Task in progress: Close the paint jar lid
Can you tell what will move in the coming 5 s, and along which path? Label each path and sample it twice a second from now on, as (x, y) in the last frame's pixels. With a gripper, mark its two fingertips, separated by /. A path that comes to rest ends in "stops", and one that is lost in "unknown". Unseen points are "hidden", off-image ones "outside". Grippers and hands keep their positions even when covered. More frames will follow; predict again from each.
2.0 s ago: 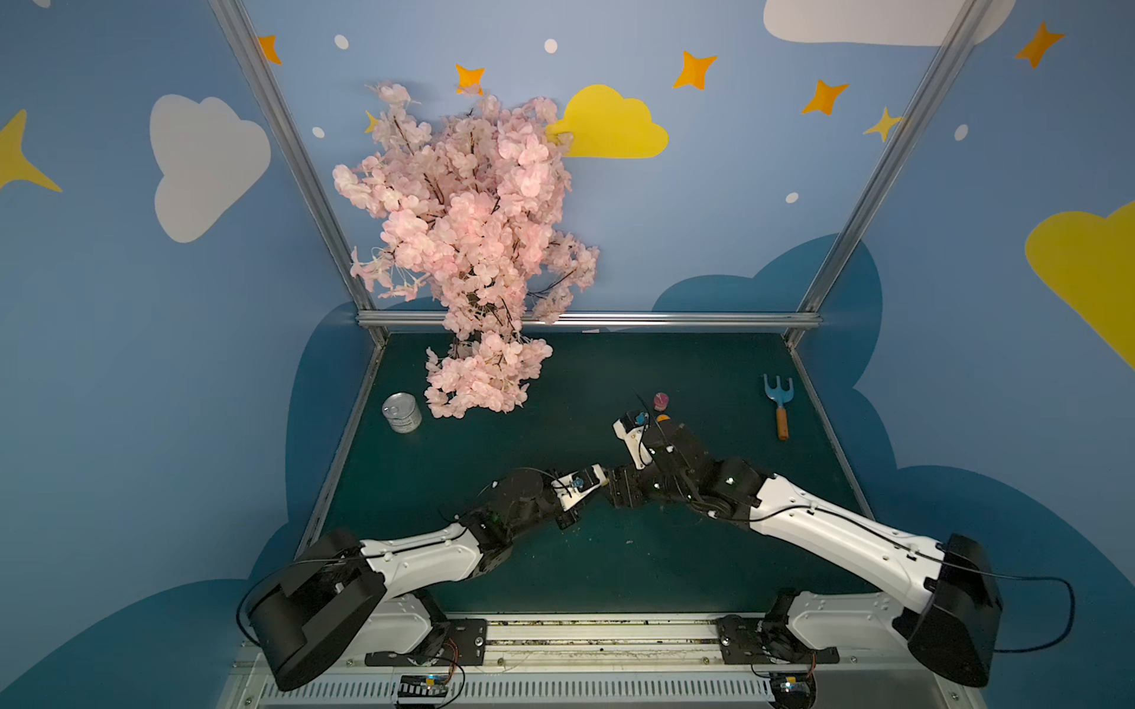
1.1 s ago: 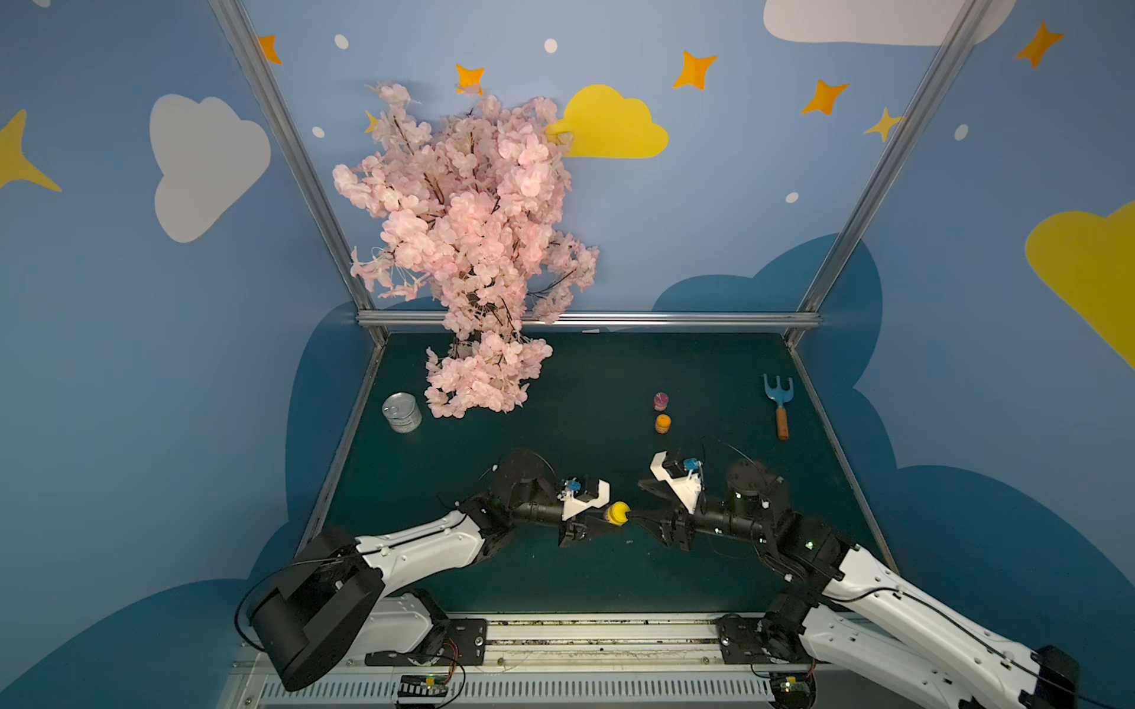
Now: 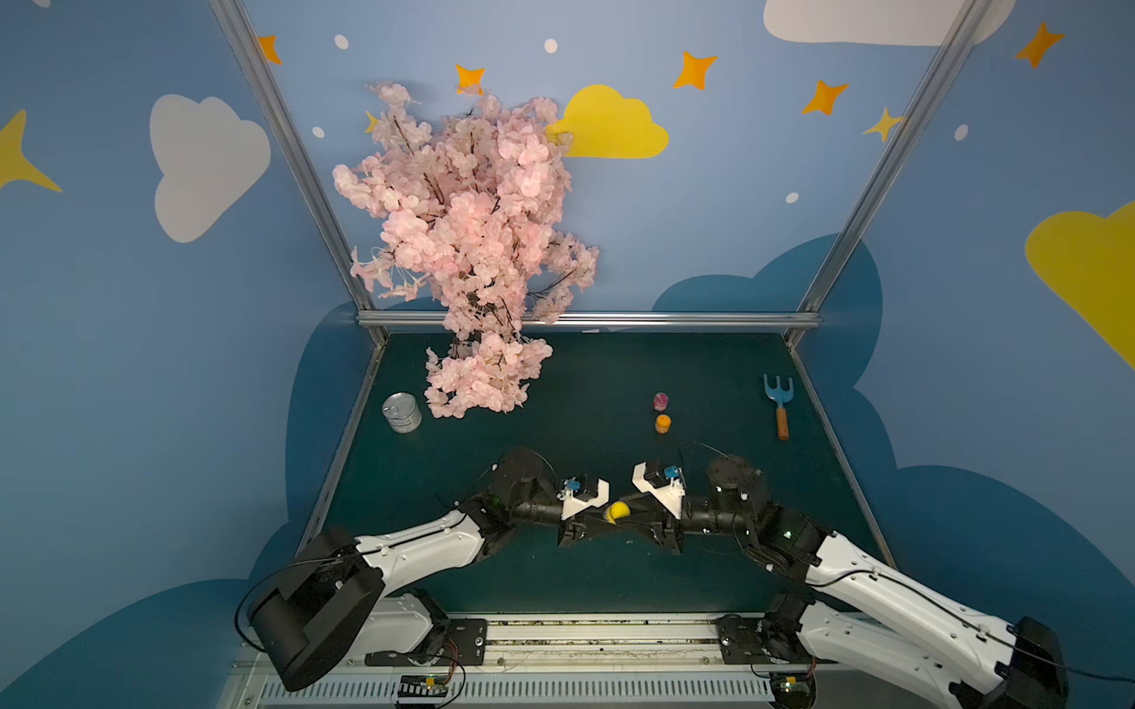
yellow paint jar with lid: (615, 512) (605, 502) (588, 482) (577, 474) (584, 474) (597, 493) (607, 509) (606, 508) (604, 501) (598, 480) (591, 475)
left gripper: (610, 507)/(612, 523) (599, 498)/(605, 512) (581, 479)/(590, 491) (570, 472)/(581, 483) (576, 471)/(586, 483) (591, 489)/(596, 503) (603, 503)/(605, 519) (603, 503)/(605, 519) (600, 497)/(604, 513) (592, 477)/(598, 491) (584, 472)/(593, 484)
right gripper: (615, 500)/(617, 523) (607, 493)/(610, 509) (588, 474)/(591, 490) (589, 475)/(589, 492) (625, 498)/(623, 520) (620, 495)/(618, 524) (614, 492)/(613, 525) (610, 492)/(610, 520) (607, 491)/(609, 510) (599, 471)/(603, 487) (594, 470)/(593, 487)

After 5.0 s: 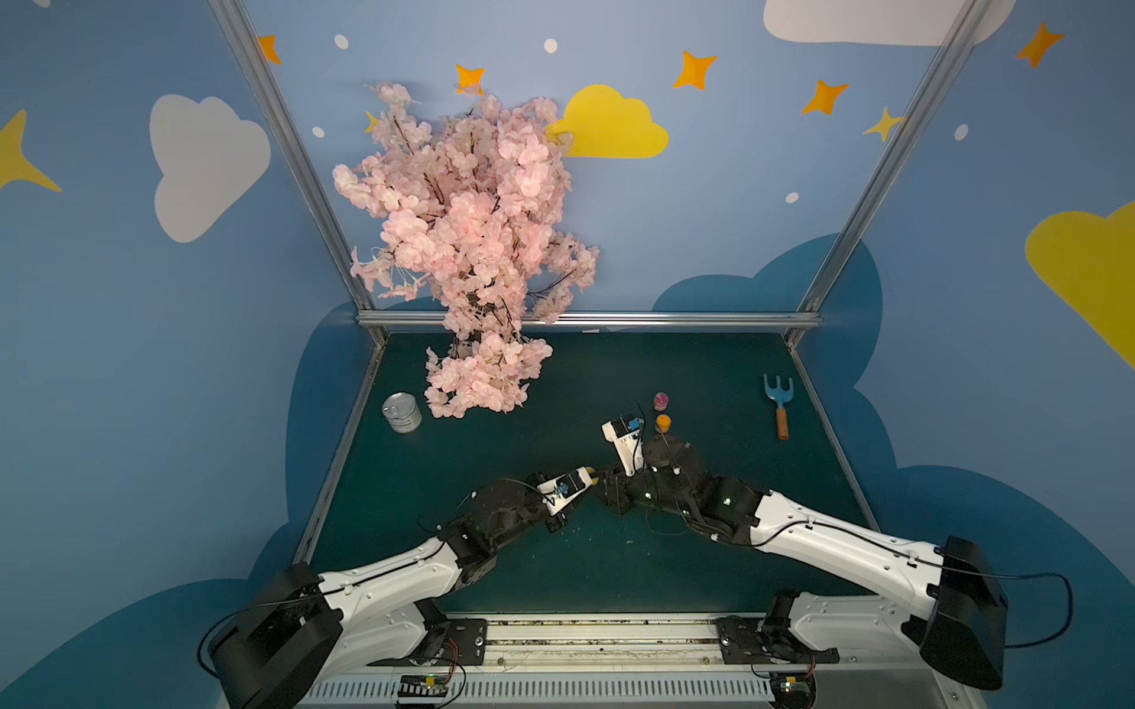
yellow paint jar with lid: (591, 475) (590, 476) (594, 486) (606, 504) (607, 508) (606, 506) (604, 503) (602, 499) (594, 481) stops
left gripper: (584, 471)/(592, 484) (584, 473)/(592, 485) (589, 482)/(595, 495) (601, 498)/(604, 513) (603, 502)/(605, 518) (602, 501)/(604, 516) (601, 498)/(604, 513) (599, 495)/(602, 509) (588, 475)/(596, 489) stops
right gripper: (594, 470)/(592, 487) (608, 481)/(603, 501) (634, 489)/(625, 511) (632, 477)/(621, 512) (616, 486)/(613, 519) (610, 490)/(610, 517) (608, 490)/(609, 513) (604, 490)/(608, 507) (596, 473)/(599, 488) (596, 478)/(594, 496) (626, 489)/(622, 510)

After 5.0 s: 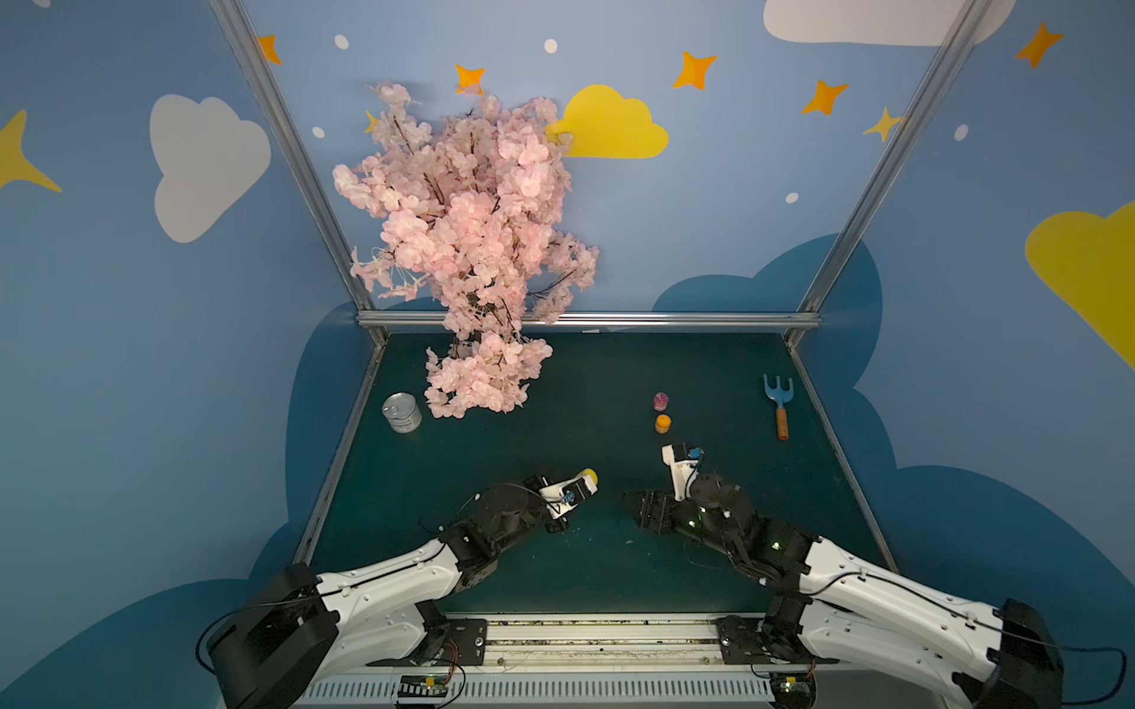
yellow paint jar with lid: (587, 480) (605, 498) (611, 512) (612, 514) (611, 513) (608, 506) (596, 490) (583, 483) (581, 476) (596, 495) (614, 518)
left gripper: (582, 477)/(591, 489) (599, 491)/(605, 507) (607, 504)/(609, 520) (608, 507)/(610, 523) (608, 506)/(610, 522) (604, 499)/(607, 515) (592, 484)/(598, 499) (577, 479)/(586, 492) (575, 472)/(585, 485) (591, 490)/(597, 504) (610, 510)/(610, 526)
right gripper: (626, 489)/(622, 510) (672, 475)/(647, 503) (628, 496)/(623, 533) (616, 499)/(615, 530) (612, 501)/(614, 525) (610, 496)/(612, 514) (598, 482)/(601, 497) (587, 474)/(586, 493) (599, 487)/(596, 506) (615, 492)/(612, 523) (631, 495)/(628, 539)

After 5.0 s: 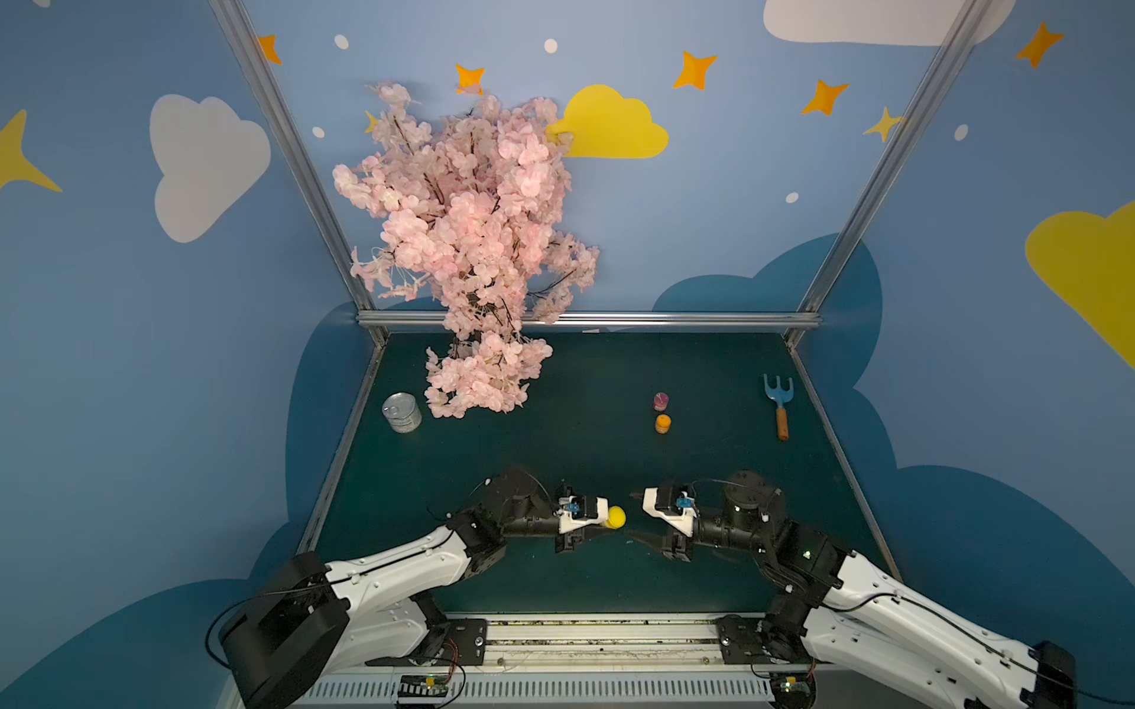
yellow paint jar with lid: (614, 518) (614, 521) (613, 521) (611, 518) (604, 501) (589, 493) (576, 485) (575, 481) (595, 493) (601, 505) (605, 517)
left gripper: (610, 510)/(610, 526) (610, 514)/(610, 530) (610, 514)/(610, 530) (608, 511)/(610, 527) (598, 494)/(602, 510) (583, 488)/(590, 502) (569, 482)/(579, 494) (567, 477)/(578, 490) (589, 488)/(597, 501) (597, 499)/(601, 514) (601, 510)/(602, 526)
right gripper: (631, 495)/(628, 539) (619, 505)/(616, 537) (614, 509)/(614, 533) (613, 508)/(615, 529) (606, 492)/(607, 510) (593, 485)/(593, 503) (582, 479)/(579, 499) (599, 485)/(594, 509) (636, 489)/(622, 514) (629, 498)/(620, 520) (615, 509)/(612, 528)

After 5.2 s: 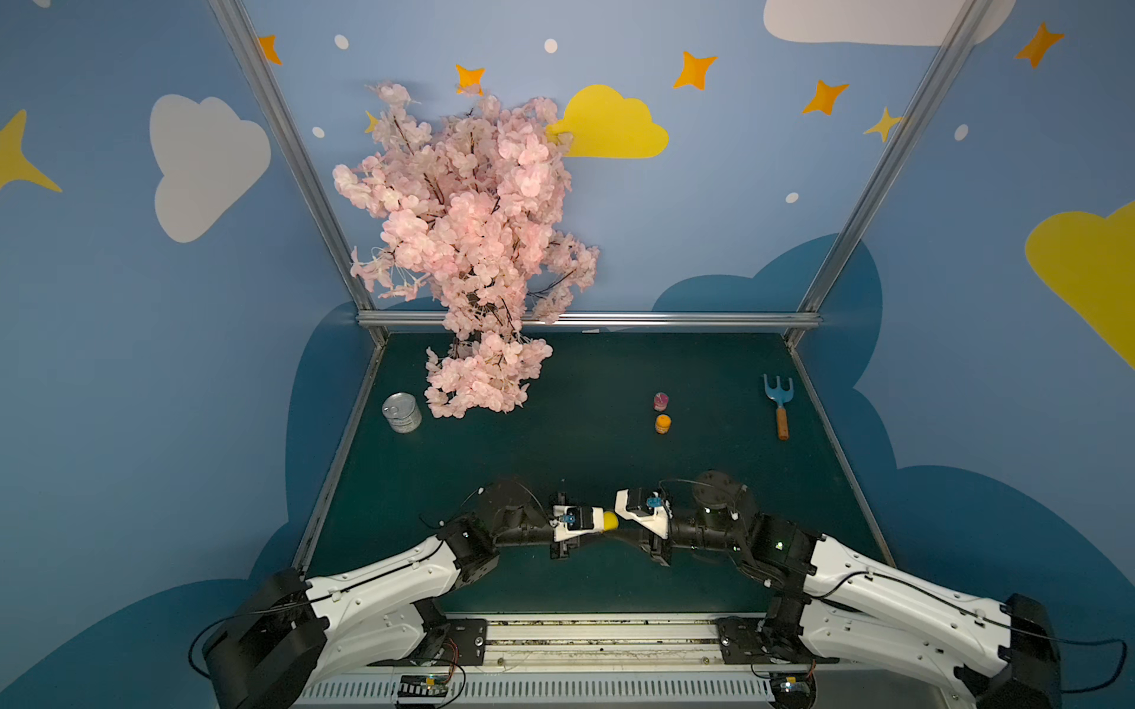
yellow paint jar with lid: (607, 521) (608, 504) (609, 487) (656, 461) (706, 440) (689, 423) (680, 409) (681, 413) stops
left gripper: (603, 514)/(603, 530) (598, 495)/(606, 528) (593, 476)/(609, 526) (595, 477)/(615, 515) (606, 487)/(626, 504) (618, 490)/(634, 510) stops
right gripper: (610, 512)/(610, 530) (611, 495)/(609, 514) (612, 478)/(609, 497) (660, 455)/(652, 468) (710, 435)/(700, 445) (689, 414)/(684, 429) (679, 401)/(675, 417) stops

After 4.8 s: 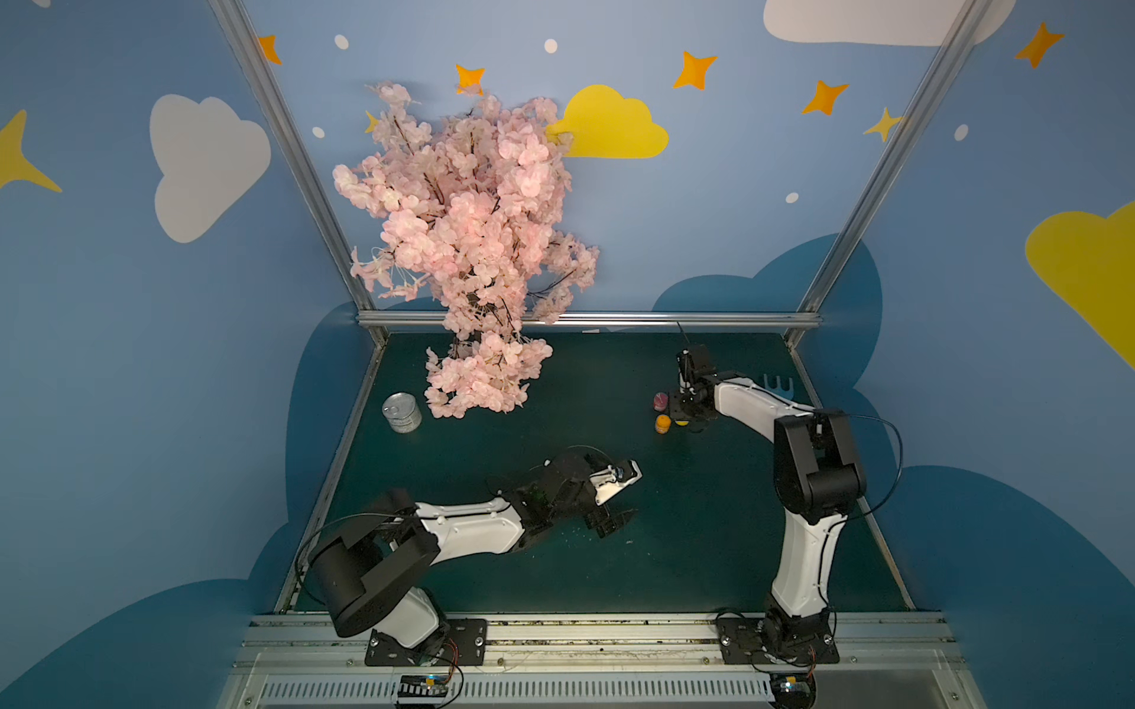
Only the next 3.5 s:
left gripper: (619, 491)/(635, 512) (619, 491)/(635, 512) (619, 493)/(633, 514) (578, 488)/(602, 505) (510, 480)/(549, 490) (441, 471)/(496, 475) (450, 456)/(484, 467) (479, 438)/(481, 461)
right gripper: (677, 406)/(676, 420) (676, 406)/(674, 425) (670, 400)/(670, 424) (680, 410)/(681, 432) (707, 438)/(705, 459) (734, 466)/(729, 486) (731, 458)/(727, 478) (720, 441)/(718, 461)

